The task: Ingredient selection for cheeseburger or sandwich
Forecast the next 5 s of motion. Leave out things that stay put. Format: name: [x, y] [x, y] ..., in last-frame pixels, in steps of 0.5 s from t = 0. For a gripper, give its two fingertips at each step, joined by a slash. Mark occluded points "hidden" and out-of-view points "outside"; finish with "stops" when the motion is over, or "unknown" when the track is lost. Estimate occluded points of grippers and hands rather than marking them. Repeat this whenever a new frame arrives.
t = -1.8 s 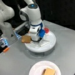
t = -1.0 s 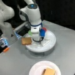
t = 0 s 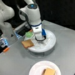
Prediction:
brown bread slice: [28, 44] [29, 45] [30, 46] stops
green lettuce piece: [29, 34] [28, 36] [27, 37] stops
gripper: [40, 41]/[39, 35] [41, 41]/[38, 35] [42, 40]/[38, 35] [42, 40]/[38, 35] [42, 39]/[39, 34] [43, 38]/[40, 33] [41, 34]/[39, 29] [40, 34]/[40, 29] [38, 33]/[41, 27] [35, 34]/[39, 27] [31, 33]/[36, 26]

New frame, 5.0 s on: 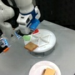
gripper: [31, 33]/[36, 26] [27, 35]/[34, 27] [23, 36]/[30, 28] [21, 38]/[27, 29] [20, 46]/[25, 36] [23, 52]/[27, 42] [24, 52]/[26, 42] [24, 52]/[26, 43] [26, 52]/[27, 43] [26, 52]/[28, 43] [26, 51]/[27, 43]

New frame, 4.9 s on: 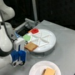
brown bread slice: [31, 47] [31, 47] [31, 47] [31, 47] [31, 47] [31, 47] [31, 46] [30, 45] [29, 45] [27, 45] [28, 45]
gripper: [26, 51]/[27, 43] [27, 50]/[28, 42] [28, 50]/[28, 42] [28, 50]/[29, 41] [30, 49]/[30, 41] [30, 49]/[30, 42] [30, 47]/[30, 44] [29, 47]/[29, 45] [27, 46]/[27, 45] [26, 47]/[26, 46] [25, 47]/[25, 46]

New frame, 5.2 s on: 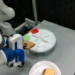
brown bread slice: [28, 45] [34, 48] [41, 55] [46, 61] [47, 65] [47, 69] [47, 72] [48, 74] [48, 74] stops
gripper: [26, 47]/[26, 45] [33, 48]/[33, 47] [39, 57]/[40, 55] [45, 63]/[45, 61] [46, 66]/[46, 65] [46, 70]/[46, 69] [45, 74]/[45, 72] outside/[47, 73] stops

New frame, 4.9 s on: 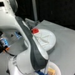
brown bread slice: [48, 74] [49, 74] [49, 74] [49, 74] [49, 74] [49, 74] [49, 74] [49, 74] [47, 72] stops
gripper: outside/[47, 73] [47, 74]/[47, 73] outside/[48, 73] outside/[48, 74] outside/[48, 74] outside/[48, 74] outside/[48, 74] outside/[48, 74] outside/[48, 70] outside/[48, 68] [44, 73]/[50, 59]

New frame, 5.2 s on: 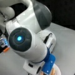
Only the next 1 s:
gripper: [44, 66]/[50, 53] [43, 45]/[50, 35] [36, 34]/[43, 27]

